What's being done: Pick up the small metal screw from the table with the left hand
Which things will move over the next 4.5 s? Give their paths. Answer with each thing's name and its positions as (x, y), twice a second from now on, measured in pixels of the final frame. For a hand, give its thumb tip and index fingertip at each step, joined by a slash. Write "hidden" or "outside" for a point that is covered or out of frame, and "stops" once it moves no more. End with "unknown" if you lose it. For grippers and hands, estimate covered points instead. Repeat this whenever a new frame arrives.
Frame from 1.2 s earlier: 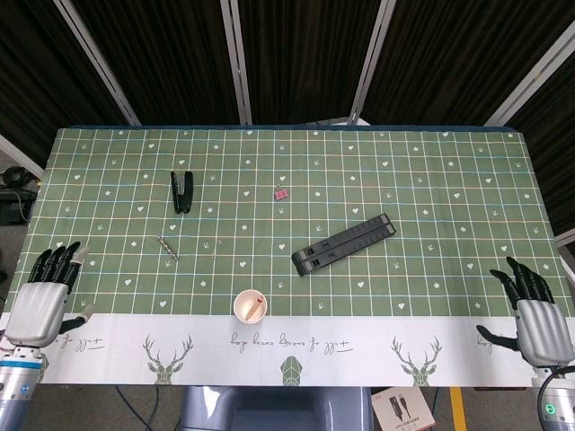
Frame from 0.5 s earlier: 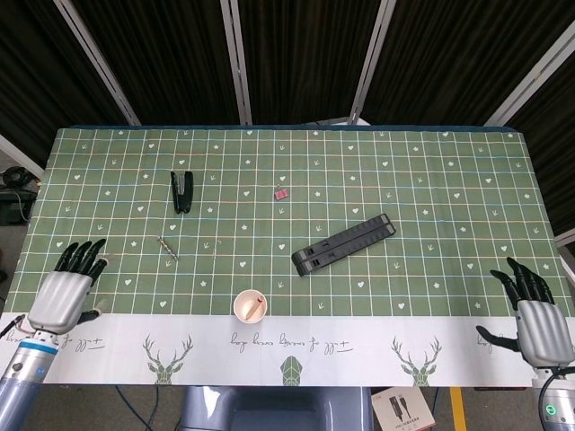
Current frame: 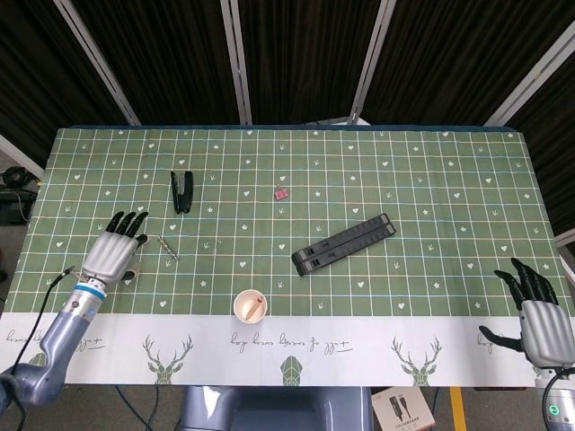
small metal screw: (168, 249) (168, 249) (168, 249) (168, 249) (168, 249) (168, 249) hidden (176, 242) (182, 242) (203, 246)
left robot hand: (137, 267)/(142, 249) (164, 263)/(168, 250) (172, 262)/(178, 252) (173, 260)/(177, 252) (174, 258)/(176, 252) (174, 258)/(176, 252) (176, 255)/(178, 249) (182, 248)/(182, 244) (189, 246)/(189, 242) (208, 251)/(208, 246)

